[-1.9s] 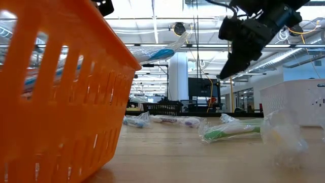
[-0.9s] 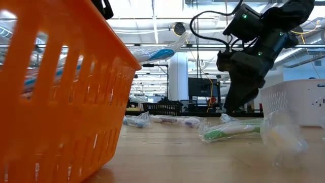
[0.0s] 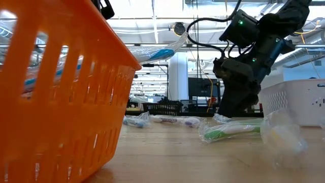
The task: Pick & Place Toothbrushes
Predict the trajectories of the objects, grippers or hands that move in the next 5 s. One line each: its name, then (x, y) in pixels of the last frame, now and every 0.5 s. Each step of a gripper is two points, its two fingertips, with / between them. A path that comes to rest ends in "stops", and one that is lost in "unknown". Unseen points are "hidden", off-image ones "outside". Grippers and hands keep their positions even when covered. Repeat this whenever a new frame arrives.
wrapped blue and white toothbrush: (237, 123) (234, 123) (232, 117) (221, 83) (208, 42) (201, 15) (201, 4) (201, 4) (202, 3) (203, 3) (203, 6)
wrapped yellow and white toothbrush: (283, 136) (283, 136) (279, 136) (277, 135) stops
robot's left gripper: (105, 22)/(99, 12) (103, 25)/(97, 16) (104, 25)/(98, 16) (142, 30)/(141, 23) (182, 16)/(183, 10) (191, 12)/(193, 7) outside outside outside outside outside
robot's right gripper: (219, 112)/(224, 116) (216, 119)/(220, 122) (217, 118)/(217, 118) (205, 62)/(205, 62) (200, 22)/(200, 22) outside outside stops

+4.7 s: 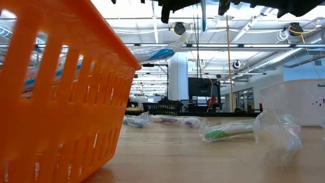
wrapped blue and white toothbrush: (203, 3) (203, 7) (173, 9) (137, 11) (108, 12) hidden hidden (89, 33) (107, 51) stops
robot's left gripper: outside outside (196, 8)/(197, 7) (164, 15)/(164, 13) outside outside outside (84, 15)/outside (89, 30)/outside (98, 63)/(90, 42) (114, 88)/(108, 86)

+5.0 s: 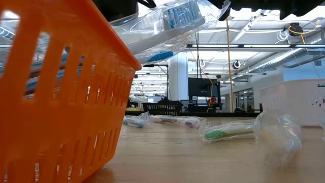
wrapped blue and white toothbrush: (129, 121) (129, 121) (129, 121) (129, 121) (129, 121) (129, 121) (133, 107) (137, 93) (140, 82) hidden hidden
robot's left gripper: (114, 88)/(108, 86) (131, 87)/(126, 89) (133, 108)/(126, 114) (137, 115)/(129, 121) (138, 117)/(128, 122) (139, 115)/(130, 120) (138, 120)/(134, 122) (130, 119)/(130, 119) (147, 67)/(146, 67) outside outside

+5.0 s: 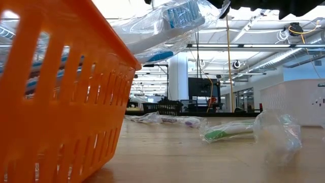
robot's left gripper: outside outside outside outside outside outside (168, 4)/outside (168, 5)/outside (167, 6)/(168, 1) (165, 7)/(166, 0) (163, 9)/(162, 2)

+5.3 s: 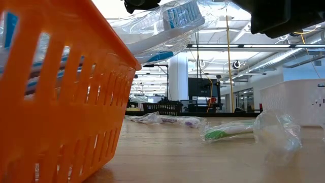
wrapped blue and white toothbrush: (14, 10) (15, 10) (47, 12) (80, 26) (102, 45) stops
wrapped green and white toothbrush: (239, 129) (239, 129) (239, 129) (239, 129) (239, 129) (239, 129) (238, 129) (237, 127) (234, 112) (225, 45) (218, 1)
robot's left gripper: (163, 9)/(162, 2) (163, 9)/(162, 2) (161, 12)/(161, 5) (160, 14)/(159, 7) (158, 16)/(157, 10) (156, 18)/(156, 12) (154, 21)/(154, 14) (154, 21)/(154, 14) (154, 21)/(154, 14) (155, 20)/(154, 14) (165, 4)/outside
robot's right gripper: outside outside outside outside outside/(155, 15) (228, 48)/(219, 54) (249, 105)/(240, 104) (263, 130)/(253, 128) (250, 121)/(250, 121) (219, 40)/(219, 40) outside

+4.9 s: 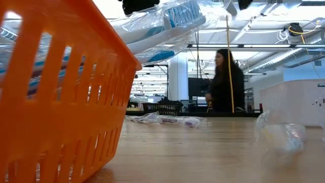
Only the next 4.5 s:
wrapped green and white toothbrush: (218, 1) hidden hidden hidden hidden hidden (161, 28) (166, 76) hidden hidden
robot's left gripper: (161, 11)/(161, 3) outside outside outside outside (175, 0)/(175, 0) (168, 32)/(168, 32) (169, 65)/(169, 65) (167, 74)/(169, 72) (162, 81)/(168, 78)
robot's right gripper: outside outside outside outside outside outside outside/(202, 2) outside/(202, 3) (203, 3)/(203, 6) (203, 3)/(203, 6)

